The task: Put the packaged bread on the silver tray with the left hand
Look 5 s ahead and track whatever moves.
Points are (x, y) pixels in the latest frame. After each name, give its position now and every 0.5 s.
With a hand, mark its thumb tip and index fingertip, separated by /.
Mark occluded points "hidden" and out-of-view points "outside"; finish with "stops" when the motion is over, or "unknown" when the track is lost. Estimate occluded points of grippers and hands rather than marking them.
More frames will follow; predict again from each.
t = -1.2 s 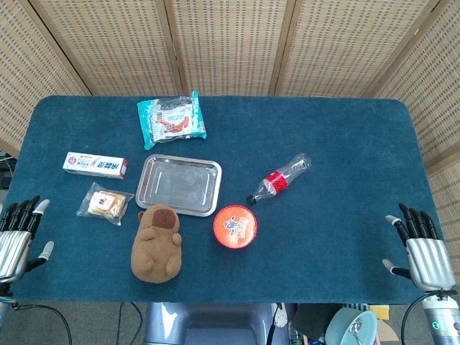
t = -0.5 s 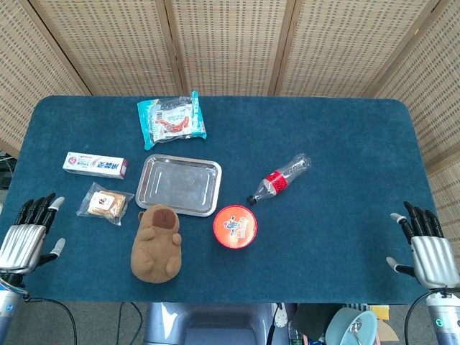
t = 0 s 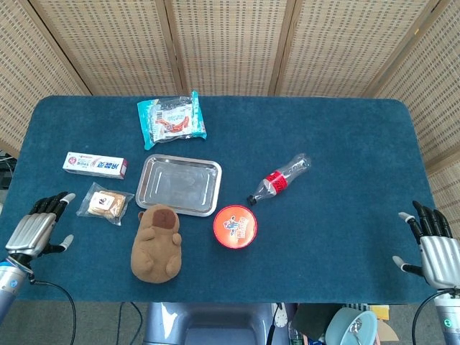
bread in clear wrapper: (106, 203) (106, 203) (106, 203) (106, 203) (106, 203) (109, 202) (116, 196) (139, 178) (162, 181) (173, 184) (173, 184)
left robot hand: (71, 236)/(73, 195) (80, 224)/(82, 183) (92, 221)/(94, 181) (97, 220)/(100, 182) (100, 216)/(103, 184) (101, 212)/(107, 188) (108, 206)/(114, 181) (129, 187)/(136, 163) (153, 192)/(162, 158) (160, 198)/(170, 154) (118, 204)/(126, 155)
right robot hand: (395, 257)/(400, 213) (391, 257)/(396, 213) (393, 257)/(399, 215) (394, 258)/(400, 215) (394, 260)/(400, 217) (396, 261)/(402, 218) (400, 262)/(408, 220) (411, 267)/(422, 225) (414, 268)/(426, 225) (415, 267)/(427, 225) (411, 265)/(423, 222)

